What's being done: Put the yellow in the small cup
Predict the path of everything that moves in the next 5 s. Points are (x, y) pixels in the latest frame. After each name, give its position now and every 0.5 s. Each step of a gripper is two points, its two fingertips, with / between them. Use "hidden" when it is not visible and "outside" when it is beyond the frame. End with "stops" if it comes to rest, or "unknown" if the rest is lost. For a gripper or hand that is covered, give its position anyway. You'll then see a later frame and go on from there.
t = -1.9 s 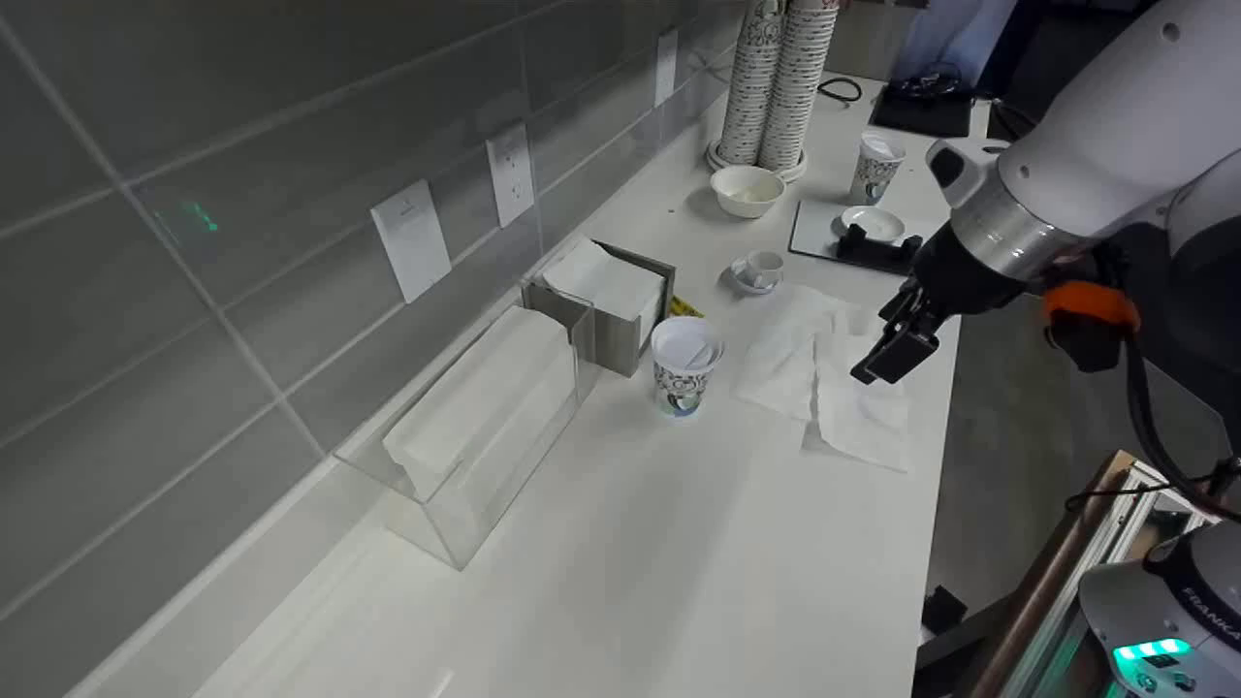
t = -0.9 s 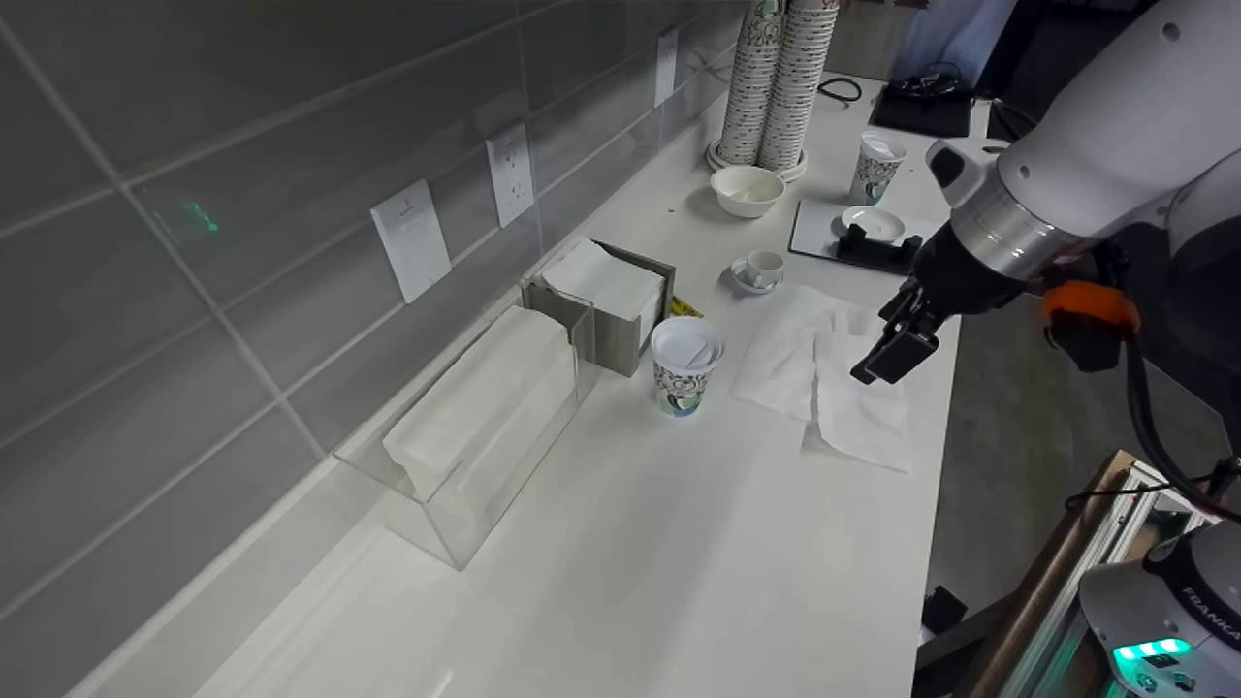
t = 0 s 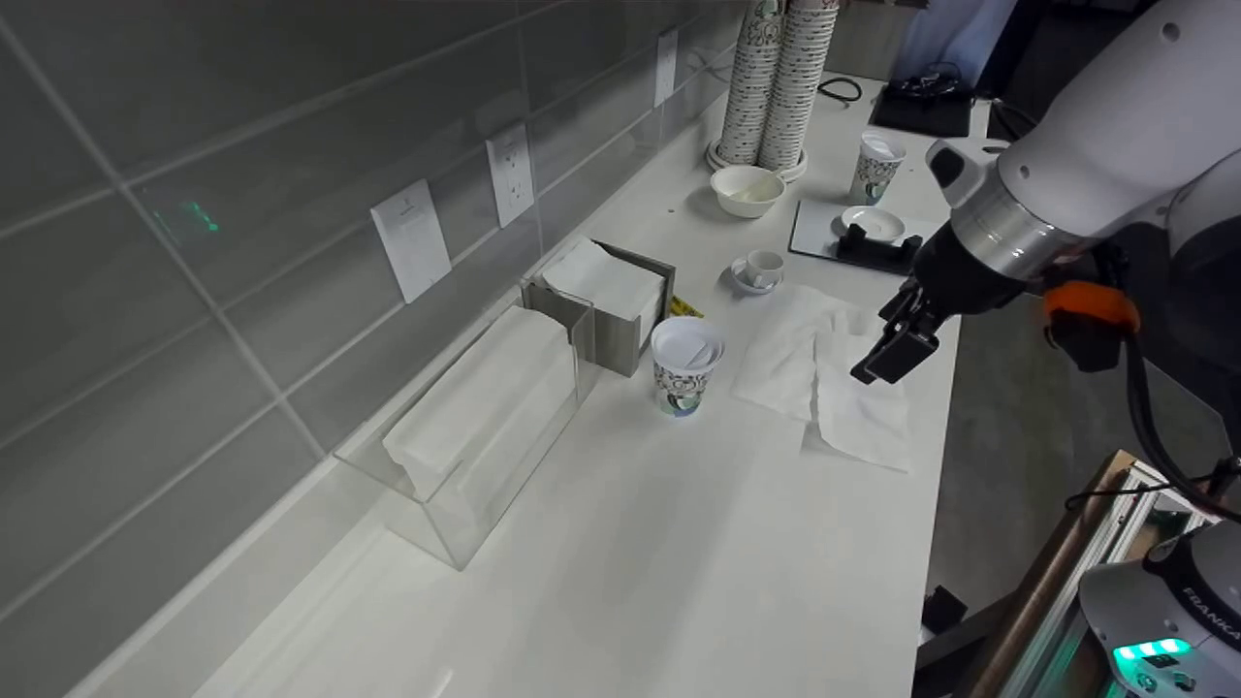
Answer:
gripper: (885, 318)/(860, 372) (824, 285)/(795, 333) (767, 218)/(740, 253) (757, 192)/(736, 210) (741, 234)/(714, 241) (734, 235)/(707, 241) (716, 251)/(688, 253) (706, 274)/(681, 274) (690, 291)/(665, 293) (682, 293)/(661, 299) (677, 300)/(665, 303)

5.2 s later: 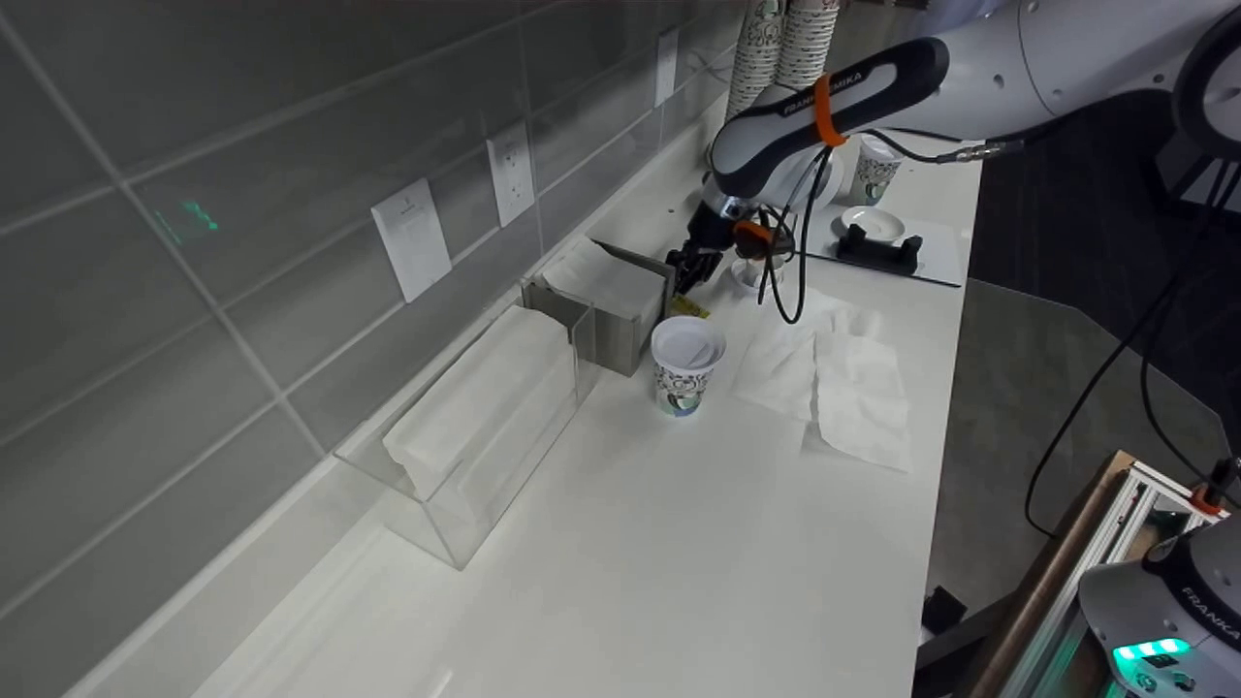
yellow packet: (685, 304) (683, 303) (677, 301) (686, 266) (697, 226) (729, 175) (767, 159) (774, 195) (774, 202) (771, 217) (760, 233)
gripper: (678, 300)/(665, 303) (668, 302)/(664, 302) (665, 296)/(661, 297) (671, 272)/(670, 272) (691, 220)/(690, 220) (730, 146)/(730, 146) (776, 130)/(775, 130) (774, 181)/(774, 181) (774, 190)/(774, 190) (770, 204)/(770, 204) (759, 223)/(758, 223)

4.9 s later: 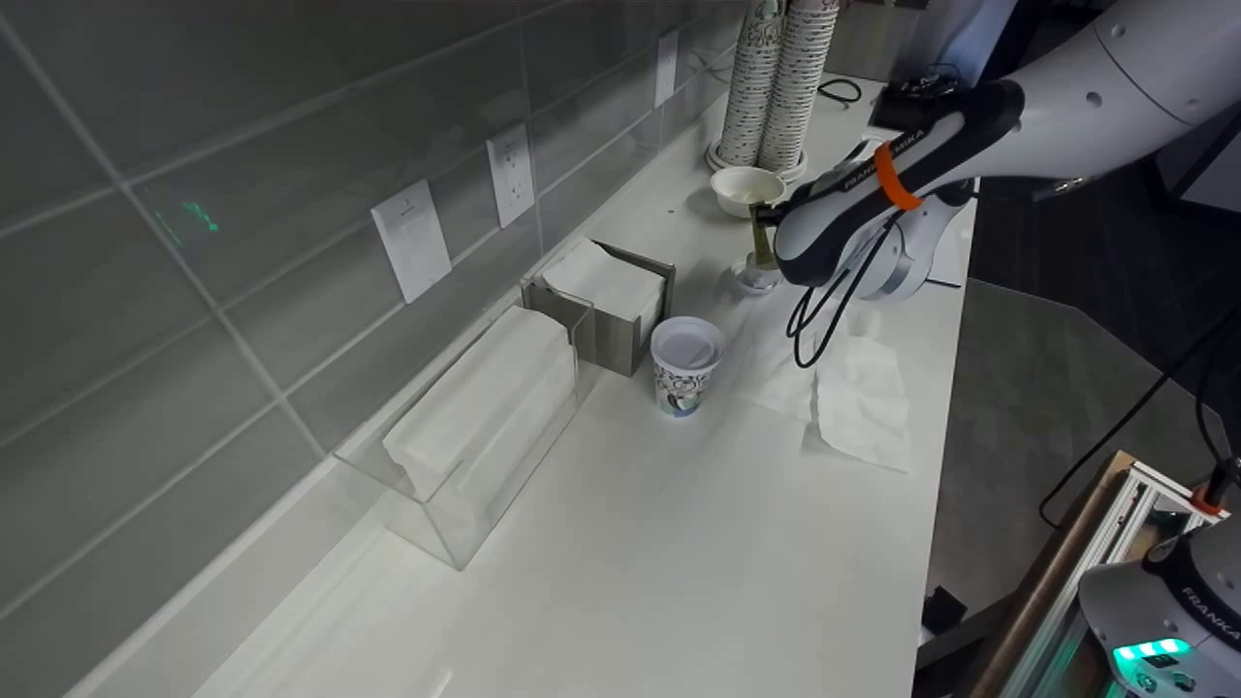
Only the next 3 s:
gripper: (759, 221)/(758, 221) (761, 223)/(760, 223) (758, 230)/(758, 230) (759, 237)/(751, 237) (783, 245)/(750, 247) (821, 230)/(773, 241) (880, 239)/(829, 259)

